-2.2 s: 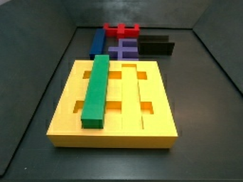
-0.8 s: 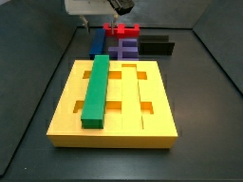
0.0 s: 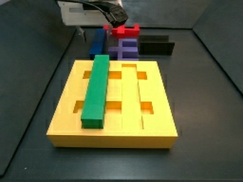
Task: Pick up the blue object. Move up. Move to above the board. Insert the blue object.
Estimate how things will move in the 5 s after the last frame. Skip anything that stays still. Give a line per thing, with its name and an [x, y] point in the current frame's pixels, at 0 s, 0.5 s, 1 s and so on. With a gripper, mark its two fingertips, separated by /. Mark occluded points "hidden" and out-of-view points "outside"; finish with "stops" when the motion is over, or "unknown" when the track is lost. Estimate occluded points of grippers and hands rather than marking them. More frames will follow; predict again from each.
long blue bar: [98, 44] [95, 44] [97, 43] [98, 43] [97, 41] [95, 26] [92, 0] hidden hidden hidden hidden
robot gripper: [85, 43]/[108, 42] [89, 44]/[101, 44] [90, 44]/[103, 44] [92, 43]/[104, 43] [91, 40]/[104, 40] [89, 31]/[103, 32] outside outside outside outside outside

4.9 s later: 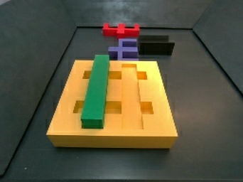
long blue bar: hidden [146, 26] [138, 50] [130, 67] [128, 70] [126, 71] [123, 78] [127, 87] [131, 91] stops
robot gripper: outside [130, 25]/[157, 25] [125, 47]/[151, 48] [118, 63]/[143, 63] [116, 66]/[141, 66] [115, 68]/[139, 68] [112, 74]/[136, 75] [116, 83]/[139, 83] [119, 87]/[142, 88] [120, 88]/[142, 89] [120, 89]/[141, 90]

